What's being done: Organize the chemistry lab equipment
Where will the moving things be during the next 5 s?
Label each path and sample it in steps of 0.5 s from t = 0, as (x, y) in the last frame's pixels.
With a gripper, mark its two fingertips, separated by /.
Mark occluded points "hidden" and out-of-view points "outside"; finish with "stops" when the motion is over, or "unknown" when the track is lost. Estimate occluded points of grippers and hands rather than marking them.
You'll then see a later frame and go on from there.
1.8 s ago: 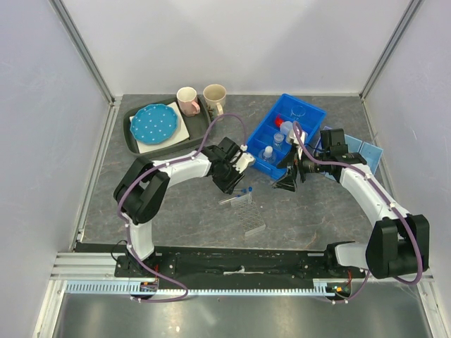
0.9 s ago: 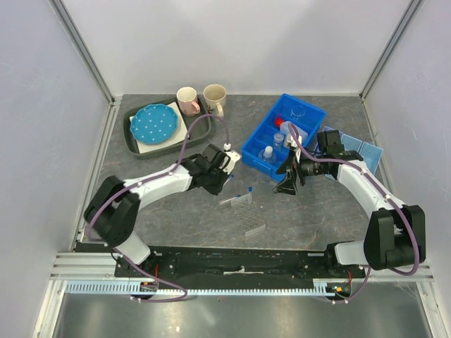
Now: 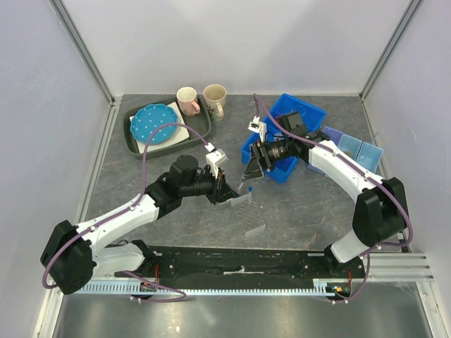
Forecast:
blue-capped test tube: (240, 186) (241, 186) (245, 189) (254, 193) (254, 193) (255, 196) stops
robot's left gripper: (237, 193)/(238, 194) (236, 193)/(238, 195) (203, 178)/(221, 191) (187, 180)/(207, 192) (186, 180)/(207, 192) (186, 180)/(207, 192) (189, 181)/(209, 194) (204, 188)/(214, 204) (213, 193)/(219, 208) (222, 193)/(226, 202) (223, 194)/(223, 194)
robot's right gripper: (241, 179)/(247, 173) (241, 180)/(241, 180) (246, 180)/(246, 180) (253, 194)/(253, 192) (252, 193)/(252, 191) (252, 196)/(253, 195) (252, 201)/(254, 195) (268, 193)/(275, 174) (274, 187)/(282, 171) (277, 184)/(285, 169) (278, 185)/(285, 170)

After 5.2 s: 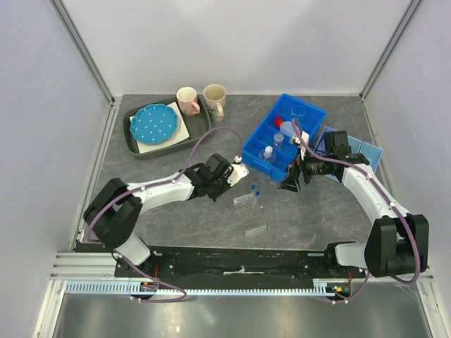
blue-capped test tube: hidden (235, 184) (243, 192) (245, 193) (250, 192) (257, 198) (258, 201) stops
robot's left gripper: (220, 191)/(220, 191) (233, 189)/(233, 190) (238, 198)/(238, 198) (239, 199)/(239, 199) (222, 186)/(232, 200) (191, 182)/(205, 196) (185, 181)/(201, 195) stops
robot's right gripper: (277, 185)/(284, 170) (270, 187)/(269, 169) (254, 199)/(249, 180) (244, 197)/(243, 195) (248, 197)/(248, 195) (258, 203)/(258, 202) (261, 203)/(261, 201) (260, 203)/(259, 201) (262, 203)/(262, 201) (262, 206)/(262, 203) (260, 209)/(260, 199)

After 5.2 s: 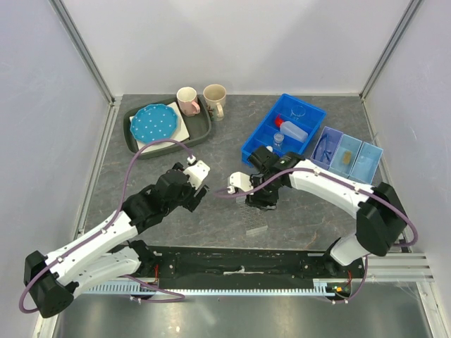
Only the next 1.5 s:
robot's left gripper: (183, 179)/(199, 193) (167, 167)/(191, 177) (154, 129)/(179, 136) (151, 136)/(176, 144)
robot's right gripper: (263, 209)/(262, 196) (285, 170)/(296, 149) (326, 95)/(358, 93) (330, 93)/(362, 95)

